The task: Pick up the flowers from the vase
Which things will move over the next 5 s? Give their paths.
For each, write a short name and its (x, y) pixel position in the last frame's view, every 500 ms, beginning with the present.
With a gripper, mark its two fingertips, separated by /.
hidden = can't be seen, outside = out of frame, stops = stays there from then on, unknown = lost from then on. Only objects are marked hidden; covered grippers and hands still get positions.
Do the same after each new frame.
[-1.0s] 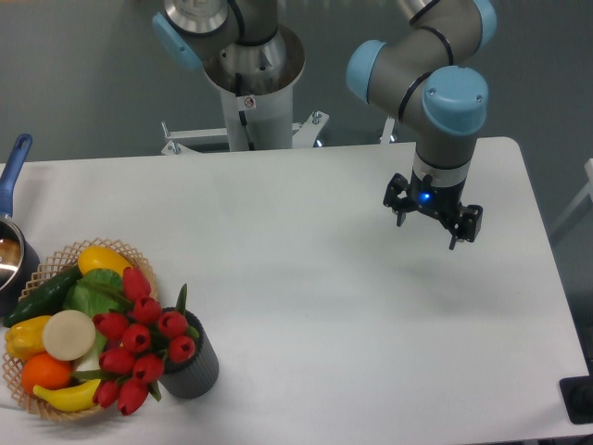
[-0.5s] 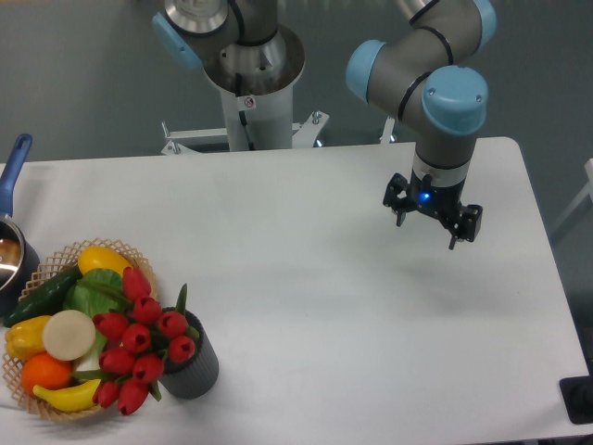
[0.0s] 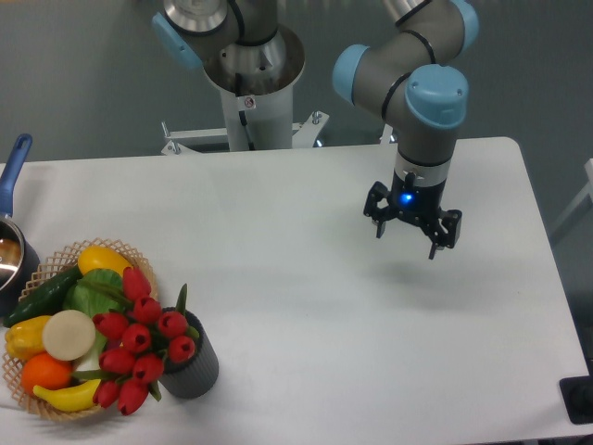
red tulip bouquet: (145, 343) (145, 343) (145, 343) (145, 343) (145, 343) (145, 343) (145, 343) (145, 343) (132, 345) (139, 344) (145, 335)
gripper: (430, 254)/(382, 234) (398, 274)/(346, 255) (355, 303)/(303, 273) (275, 313)/(230, 270) (219, 330)/(183, 280) (194, 340)/(161, 288) (181, 354)/(151, 300) (167, 364)/(140, 311) (149, 354)/(143, 341) (157, 351)/(151, 340) (159, 340)/(152, 329)

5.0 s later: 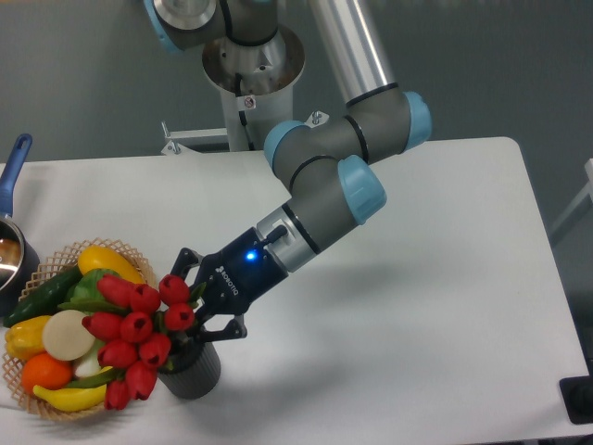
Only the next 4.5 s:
red tulip bouquet: (145, 335) (157, 324) (172, 302) (208, 289) (278, 282) (353, 293) (407, 314) (425, 317) (433, 310) (437, 306)
gripper: (159, 340)/(152, 329) (164, 337)/(157, 325) (175, 318)/(167, 305) (200, 305)/(191, 293) (266, 296)/(255, 284) (357, 318)/(344, 309) (407, 316)/(394, 310) (430, 307)/(416, 302) (449, 291)/(437, 287) (436, 280)/(426, 277)

